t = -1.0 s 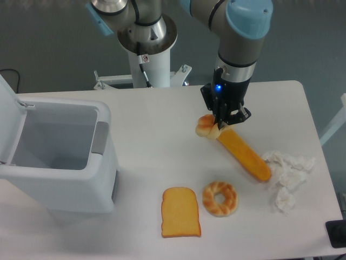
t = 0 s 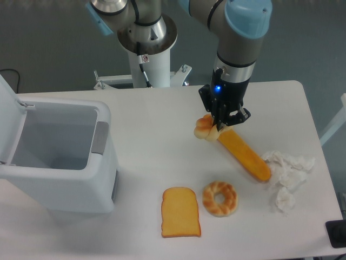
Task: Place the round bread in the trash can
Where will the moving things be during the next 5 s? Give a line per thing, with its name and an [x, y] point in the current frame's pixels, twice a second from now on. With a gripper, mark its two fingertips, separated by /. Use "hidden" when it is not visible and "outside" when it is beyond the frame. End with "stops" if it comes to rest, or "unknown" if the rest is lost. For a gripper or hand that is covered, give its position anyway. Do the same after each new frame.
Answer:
round knotted bread roll: [209, 128] [204, 131] [191, 131] [169, 131] [141, 131] [106, 130] [76, 130] [53, 131] [53, 136] [55, 139] hidden
gripper: [219, 127]/[217, 126] [216, 130]/[213, 129] [203, 129]/[199, 127] [184, 127]/[180, 126] [162, 126]/[159, 125] [120, 128]/[116, 126] [87, 128]/[82, 125] [66, 130]/[58, 125] [69, 137]/[49, 125] [70, 138]/[45, 122] [74, 137]/[44, 118]

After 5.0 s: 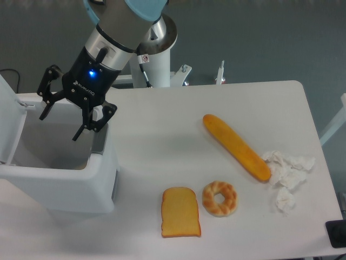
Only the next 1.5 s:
gripper: [74, 137]/[44, 118] [79, 138]/[41, 113] [99, 142]/[61, 118] [162, 139]/[124, 123]

